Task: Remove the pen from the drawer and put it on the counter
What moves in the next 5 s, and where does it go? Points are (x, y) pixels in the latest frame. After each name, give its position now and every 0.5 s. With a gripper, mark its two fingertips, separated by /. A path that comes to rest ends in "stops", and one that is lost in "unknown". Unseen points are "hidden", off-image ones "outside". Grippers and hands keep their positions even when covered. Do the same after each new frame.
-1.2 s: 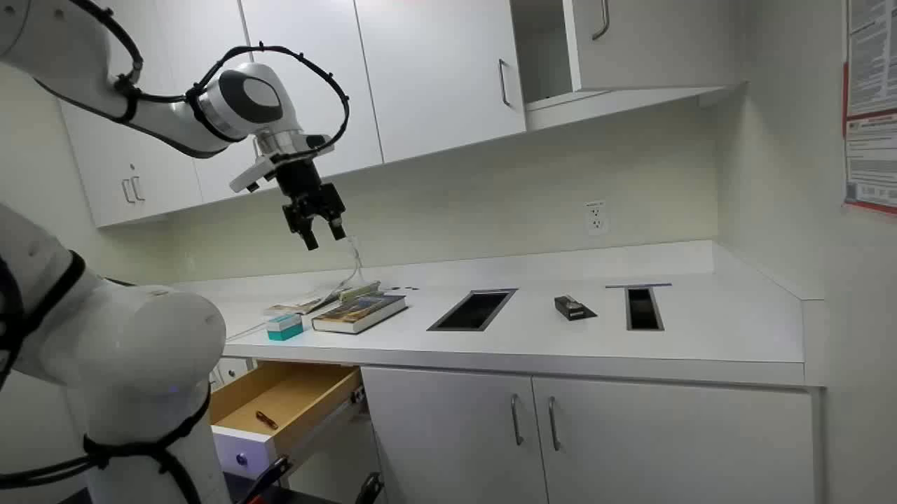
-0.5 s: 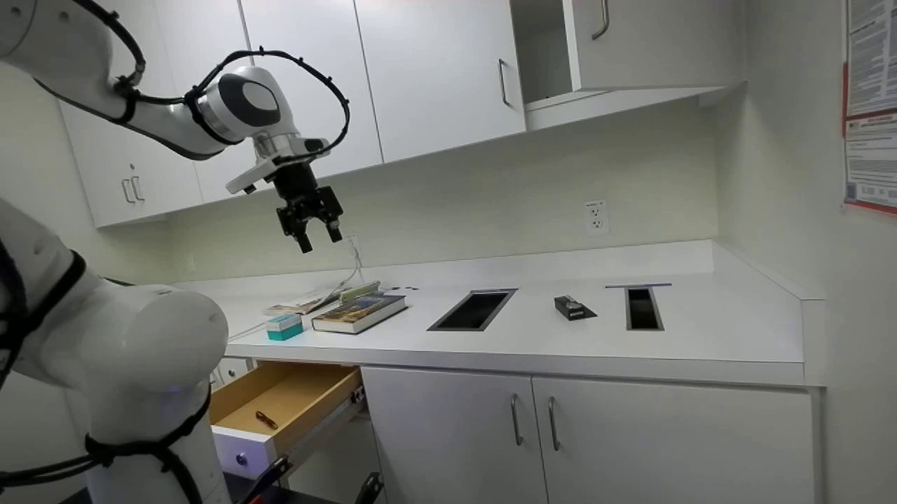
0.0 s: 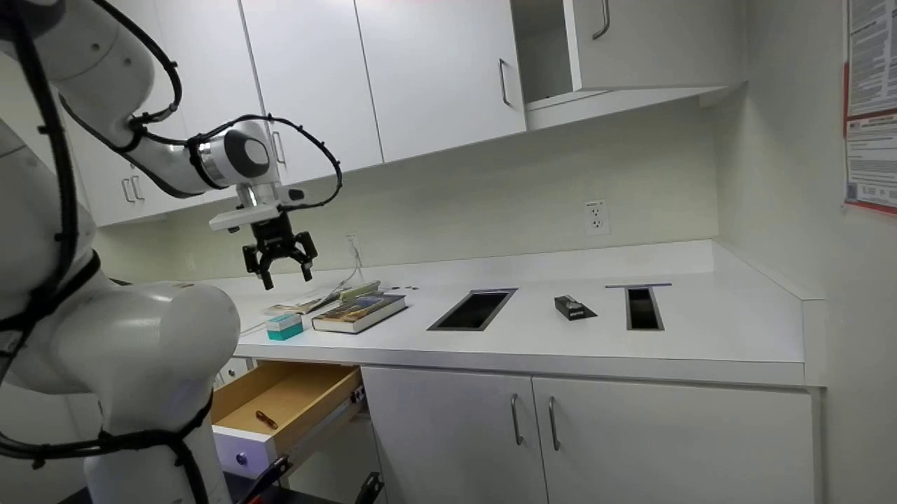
gripper: (307, 281)/(271, 289) (299, 298)/(262, 306) (290, 309)/(250, 319) (282, 353)/(244, 367) (286, 385)/(252, 398) (286, 386)/(252, 400) (279, 392)/(245, 408) (281, 396)/(250, 414) (279, 405)/(252, 422) (271, 413)/(261, 418) (264, 412)/(258, 415)

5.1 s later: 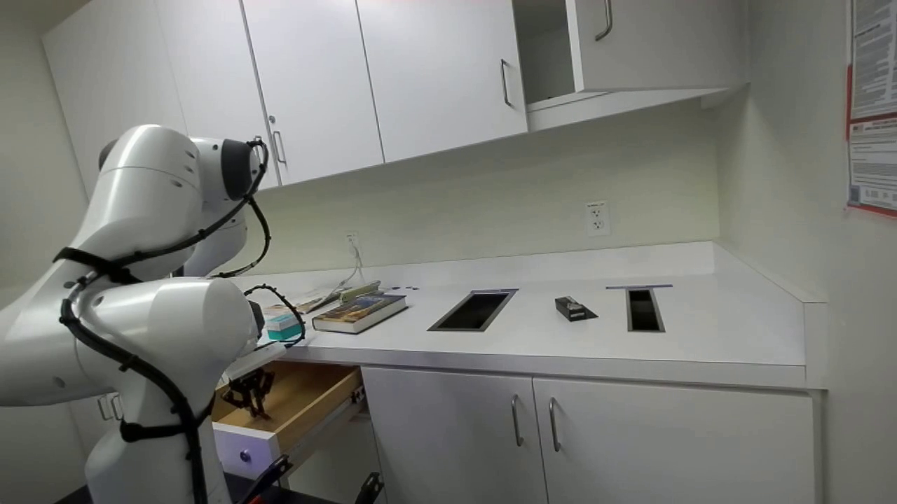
dark red pen: (261, 413) (251, 379) (260, 340) (270, 324) (296, 313) (327, 304) (342, 305) (357, 306) (377, 312) (388, 317) (389, 322)
gripper: (261, 410)/(256, 413) (247, 379)/(242, 383) (264, 332)/(259, 336) (276, 323)/(271, 327) (306, 303)/(301, 307) (356, 278)/(352, 281) (373, 282)/(369, 283) (370, 297)/(366, 297) (384, 305)/(381, 304) (399, 318)/(396, 316) (397, 325)/(388, 322)

